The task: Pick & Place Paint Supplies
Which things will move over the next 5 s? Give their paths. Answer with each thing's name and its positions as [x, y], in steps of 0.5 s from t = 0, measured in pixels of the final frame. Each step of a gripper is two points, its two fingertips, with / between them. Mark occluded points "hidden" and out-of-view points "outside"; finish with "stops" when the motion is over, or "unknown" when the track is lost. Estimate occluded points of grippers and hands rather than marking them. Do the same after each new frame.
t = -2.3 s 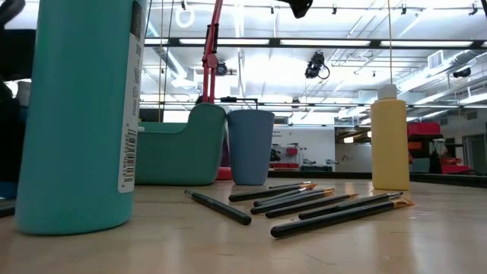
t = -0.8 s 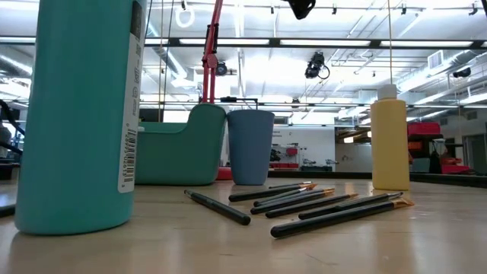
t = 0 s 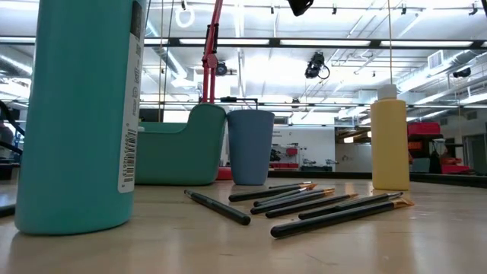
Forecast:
robot's right gripper: outside outside outside outside/[256, 7] outside outside outside/[250, 1] stops

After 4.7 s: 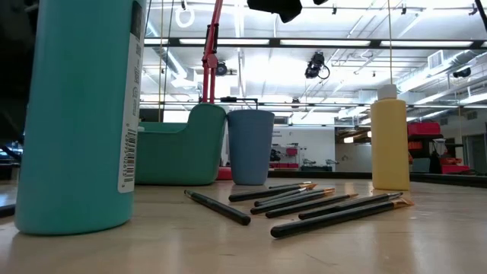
robot's right gripper: outside/[252, 3] outside/[252, 3] outside/[251, 1] outside outside outside outside outside outside outside outside

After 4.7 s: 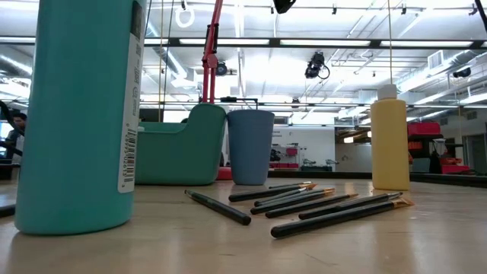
robot's left gripper: outside outside outside [55, 72]/[55, 64] [105, 79]/[105, 75] [92, 115]/[91, 114] [95, 127]/[96, 124] [85, 125]/[85, 122] [108, 77]/[108, 73] [139, 23]/[138, 19] outside

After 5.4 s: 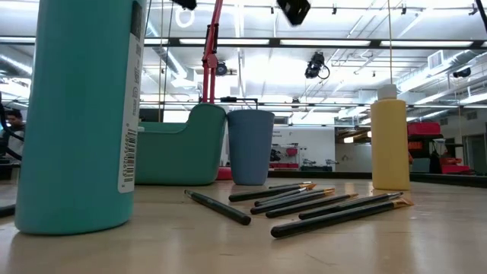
robot's left gripper: [196, 9]/[197, 5] [196, 13]/[196, 9] [196, 13]/[196, 10] outside outside outside outside outside outside stops

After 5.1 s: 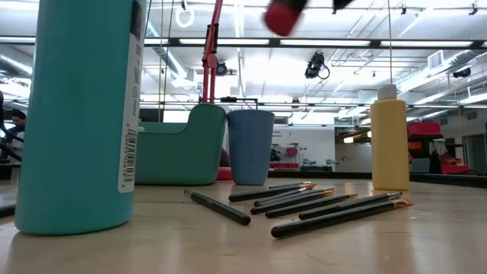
small red paint bottle: [291, 1] [276, 57] [265, 108] [255, 127] [246, 143] [240, 151] stops
robot's left gripper: outside [248, 16]/[254, 8] [251, 16]/[259, 7] [252, 15]/[259, 6] [251, 20]/[256, 9] [251, 25]/[257, 13] [256, 37]/[263, 17] [265, 61]/[269, 47] [249, 110]/[257, 99] [249, 115]/[257, 105] [247, 116]/[251, 108]
robot's right gripper: outside [271, 33]/[272, 42] [262, 78]/[261, 86] [231, 126]/[232, 129] [226, 114]/[227, 118] [259, 46]/[252, 62] [328, 25]/[314, 45] [331, 35]/[320, 48] [341, 50]/[329, 59] stops

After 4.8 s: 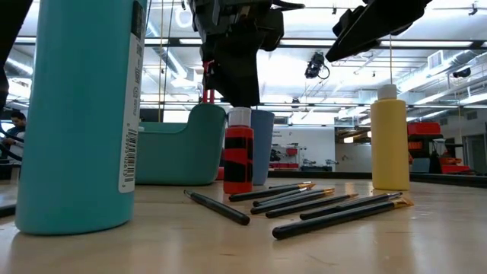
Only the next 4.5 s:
small red paint bottle: [239, 151] [239, 151] [239, 151] [231, 136] [192, 62] [173, 57] [168, 98] [163, 139] [161, 155] [161, 155]
robot's left gripper: [247, 117]/[255, 108] [247, 119]/[250, 112] [247, 128]/[250, 122] [244, 126]/[245, 122] [207, 25]/[206, 15] [188, 52]/[189, 49] [178, 127]/[179, 127] [173, 136]/[173, 137] [166, 130]/[166, 132] [193, 68]/[194, 64]
robot's right gripper: [341, 49]/[328, 58] [341, 48]/[328, 58] [340, 48]/[328, 58] [341, 48]/[328, 58] [341, 49]/[328, 58] [335, 41]/[323, 52] [335, 41]/[323, 52] [334, 40]/[323, 51] [333, 38]/[322, 50] [335, 41]/[325, 54]

